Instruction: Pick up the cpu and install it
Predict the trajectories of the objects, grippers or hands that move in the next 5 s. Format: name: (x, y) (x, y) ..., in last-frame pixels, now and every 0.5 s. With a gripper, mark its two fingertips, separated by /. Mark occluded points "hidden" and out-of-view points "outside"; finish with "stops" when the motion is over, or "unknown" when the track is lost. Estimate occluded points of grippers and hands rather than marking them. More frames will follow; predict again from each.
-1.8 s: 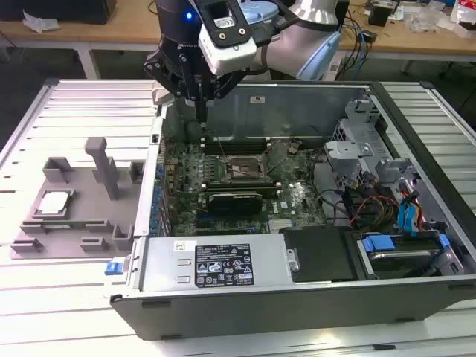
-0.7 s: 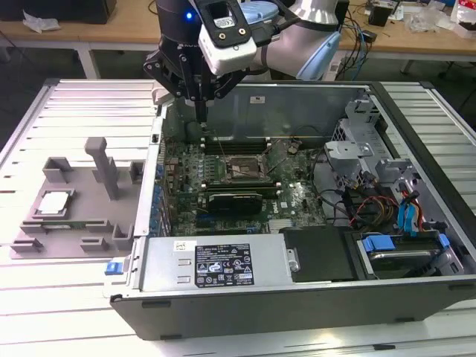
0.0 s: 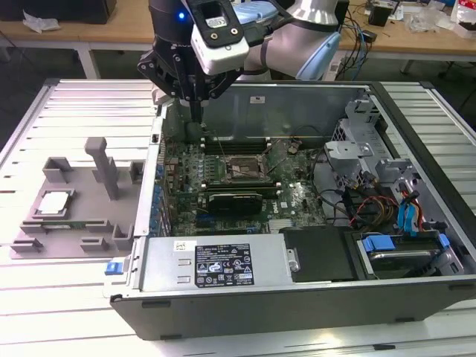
gripper: (198, 123)/(198, 123) (195, 123)/(195, 123) (193, 123)/(193, 123) (190, 123)/(189, 123) (187, 123)/(187, 123) (185, 123)/(185, 123) (182, 123)/(182, 123) (177, 123)/(177, 123) (173, 123)/(173, 123) (169, 123)/(168, 123) (165, 123)/(164, 123)

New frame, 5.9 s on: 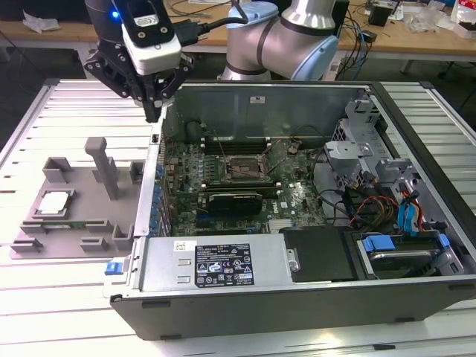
gripper: (157, 124)/(157, 124) (152, 124)/(151, 124) (143, 125)/(143, 125) (136, 125)/(136, 125) (126, 126)/(126, 126) (118, 127)/(117, 127) (112, 129)/(111, 129) (107, 129)/(106, 129) (104, 130)/(103, 130) (99, 131)/(99, 131) (92, 134)/(92, 134)

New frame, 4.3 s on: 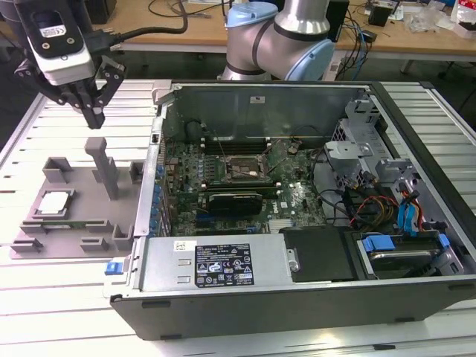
gripper: (101, 130)/(101, 130) (94, 133)/(94, 133) (85, 136)/(85, 136) (79, 138)/(78, 138) (73, 142)/(73, 142) (68, 146)/(67, 146) (63, 150)/(63, 150) (59, 153)/(59, 153) (56, 157)/(56, 157) (52, 161)/(52, 161) (49, 164)/(49, 164)

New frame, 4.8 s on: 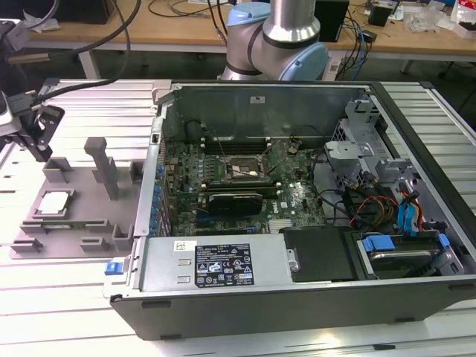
gripper: (50, 163)/(50, 163) (49, 164)/(49, 164) (49, 164)/(49, 164) (49, 164)/(48, 164) (46, 165)/(46, 165) (49, 170)/(48, 170) (50, 173)/(50, 173) (52, 176)/(52, 176) (54, 179)/(54, 179) (56, 182)/(56, 182) (55, 184)/(54, 184)

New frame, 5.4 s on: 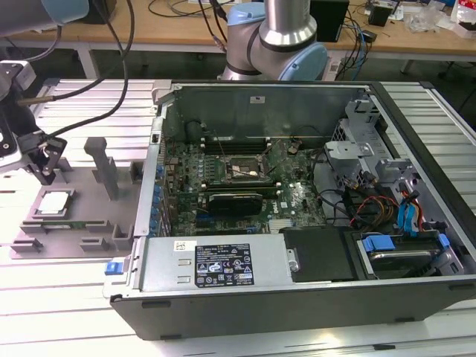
gripper: (54, 185)/(53, 185) (54, 187)/(53, 187) (53, 190)/(53, 190) (52, 192)/(52, 192) (53, 196)/(53, 196) (53, 201)/(53, 201) (53, 201)/(53, 201) (61, 201)/(45, 201) (65, 201)/(40, 200) stops

